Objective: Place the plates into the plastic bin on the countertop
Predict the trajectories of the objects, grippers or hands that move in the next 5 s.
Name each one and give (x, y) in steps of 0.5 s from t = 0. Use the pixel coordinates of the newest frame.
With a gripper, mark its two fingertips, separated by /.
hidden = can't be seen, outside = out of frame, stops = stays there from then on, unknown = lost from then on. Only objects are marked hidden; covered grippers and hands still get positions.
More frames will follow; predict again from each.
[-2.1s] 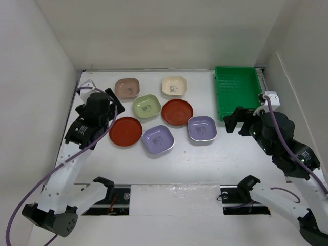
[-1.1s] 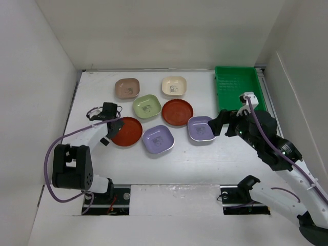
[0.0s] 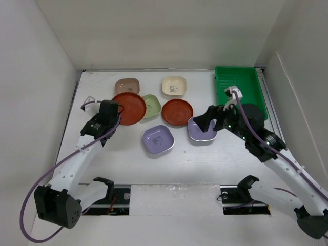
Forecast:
round red plate: (129, 109) (153, 109) (163, 106) (194, 90) (235, 80) (237, 90) stops
round red plate: (177, 112) (177, 112) (177, 112) (177, 112) (177, 112) (177, 112) (177, 112) (177, 112) (177, 113) (176, 107) (208, 88)
robot's left gripper: (114, 121)/(114, 120) (138, 113)/(139, 113) (141, 111)/(142, 111) (127, 112)/(145, 103) (130, 114)/(148, 106) (132, 115)/(151, 108) (131, 118)/(149, 111) (128, 117)/(147, 110) (126, 119)/(145, 112) stops
robot's right gripper: (194, 118)/(209, 113) (172, 107)/(184, 104) (174, 107)/(174, 107) (211, 83)/(211, 83) (249, 89)/(249, 89) (243, 82)/(254, 92) (190, 87)/(202, 86) (186, 109)/(193, 106) (190, 111)/(190, 111) (190, 110)/(190, 110) (212, 86)/(212, 86)

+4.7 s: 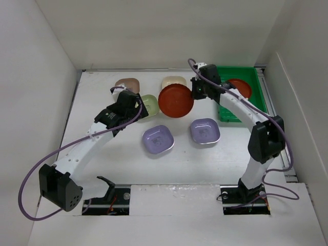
round red plate: (176, 100) (240, 76) (237, 85) (236, 89) stops
square purple plate: (205, 131) (205, 131) (205, 131) (205, 131) (205, 131) (200, 127) (208, 92) (231, 83) (239, 87) stops
robot's left gripper: (126, 119)/(144, 112) (125, 119)/(143, 112) (124, 120)/(143, 113) (123, 131)/(141, 123) (121, 134)/(139, 125) (121, 134)/(139, 125) (121, 134)/(139, 125) (123, 134)/(140, 125) (124, 133)/(141, 125) (126, 138)/(143, 130) (126, 140)/(142, 131)
robot's right gripper: (192, 96)/(192, 96) (255, 83)/(255, 83) (246, 82)/(258, 91) (199, 93)/(214, 94) (187, 130)/(202, 128) (189, 134)/(191, 134) (189, 95)/(189, 95) (221, 76)/(221, 76) (218, 79)/(234, 80) (186, 90)/(203, 87) (169, 140)/(180, 135)

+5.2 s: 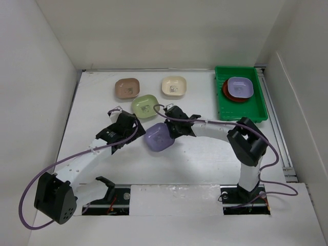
square purple plate: (159, 137) (182, 121) (233, 83) (240, 86) (240, 87) (240, 87) (240, 87) (240, 87) (240, 87) hidden (240, 87)
square green plate: (146, 107) (146, 107) (146, 107) (146, 107) (146, 107) (148, 108) (161, 112) (181, 111) (206, 92) (240, 86) (240, 84)
robot's left gripper: (126, 140)/(142, 131) (125, 138)/(142, 128) (130, 130)/(147, 121) (130, 130)/(147, 122) (128, 123)/(143, 113) (135, 114)/(137, 112) (151, 120)/(151, 119) (157, 121)/(159, 121) (142, 117)/(160, 111) (141, 120)/(160, 114) (142, 121)/(161, 116)
robot's right gripper: (172, 135)/(172, 135) (198, 116)/(198, 116) (250, 87)/(250, 87) (245, 85)/(255, 90) (223, 75)/(239, 79) (184, 115)/(199, 113) (179, 109)/(194, 105) (180, 111)/(180, 111) (217, 92)/(217, 92) (254, 93)/(254, 93) (249, 87)/(254, 95)

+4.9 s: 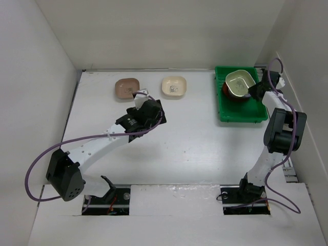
square brown plate: (127, 88) (127, 88) (127, 88) (131, 89) (150, 94) (158, 106) (159, 107) (200, 83) (239, 80) (244, 85) (241, 86)
robot's left gripper: (142, 121)/(161, 116) (138, 115)/(156, 108) (109, 90)/(122, 78) (116, 101)/(119, 98) (127, 105)/(128, 105) (141, 114)/(142, 113) (145, 115)/(146, 114) (139, 113)/(157, 106) (140, 112)/(158, 105) (143, 110)/(160, 103) (152, 93)/(168, 87)
robot's right gripper: (251, 92)/(251, 92) (243, 84)/(251, 98) (200, 94)/(214, 100) (191, 103)/(205, 104) (186, 108)/(201, 104) (177, 111)/(191, 107) (170, 112)/(171, 112) (209, 90)/(209, 90) (255, 83)/(255, 83) (250, 81)/(265, 86) (228, 77)/(244, 80)

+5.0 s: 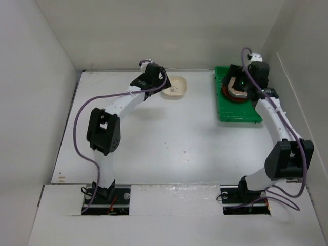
square cream plate: (174, 86) (175, 84) (189, 86) (200, 86) (201, 86) (201, 86) (202, 86) (203, 86) (193, 92) (182, 101) (179, 108)
robot's left gripper: (152, 91)/(167, 84) (152, 90)/(162, 85) (159, 92)/(170, 88) (166, 89)/(180, 84) (183, 88)/(196, 84) (188, 87)/(190, 86) (187, 87)/(191, 85) (188, 87)/(189, 86) (178, 94)/(178, 93) (164, 100)/(165, 100) (162, 105)/(163, 105)
robot's right gripper: (223, 80)/(240, 83) (210, 100)/(225, 100) (209, 106)/(225, 106) (209, 107)/(224, 107) (212, 108)/(227, 107) (215, 114)/(230, 111) (215, 117)/(230, 113) (218, 115)/(232, 111) (215, 116)/(229, 112) (207, 113)/(221, 112) (190, 104)/(201, 102)

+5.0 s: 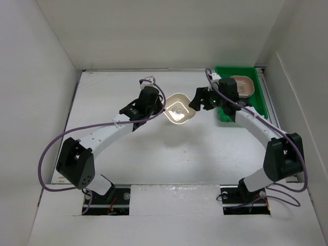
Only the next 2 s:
square cream plate: (179, 109) (176, 108) (222, 84) (247, 82) (242, 84)
robot's left gripper: (162, 105)/(163, 105) (147, 105)/(165, 100) (129, 116)/(148, 108) (120, 123)/(140, 118) (118, 123)/(139, 118)
robot's right gripper: (189, 105)/(200, 103) (186, 107)/(186, 107) (241, 78)/(241, 79) (261, 79)/(264, 80) (242, 72)/(257, 77)

